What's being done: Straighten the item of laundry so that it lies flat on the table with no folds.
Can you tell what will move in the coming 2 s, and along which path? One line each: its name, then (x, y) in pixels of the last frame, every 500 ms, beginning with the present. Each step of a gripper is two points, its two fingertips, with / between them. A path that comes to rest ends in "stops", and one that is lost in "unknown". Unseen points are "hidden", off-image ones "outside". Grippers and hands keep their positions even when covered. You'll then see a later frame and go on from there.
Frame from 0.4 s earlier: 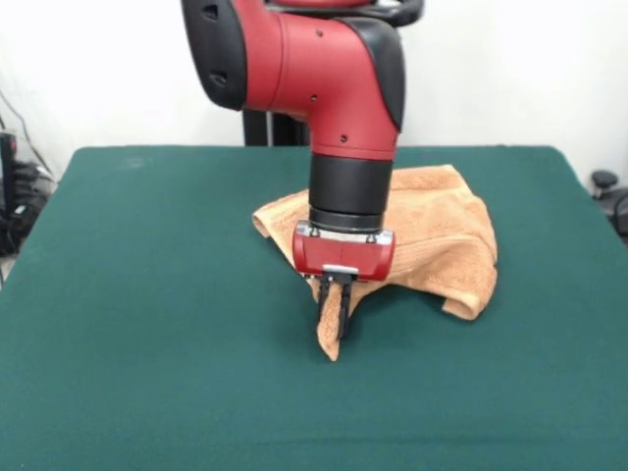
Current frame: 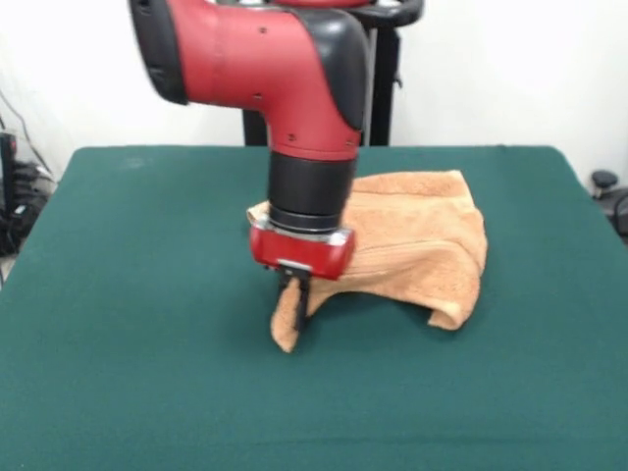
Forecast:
orange towel: (375, 246) (366, 250) (379, 253) (397, 255) (405, 256)
gripper: (301, 331)/(301, 331) (269, 320)/(269, 320) (311, 328)/(311, 328) (362, 335)/(362, 335) (384, 337)/(384, 337)

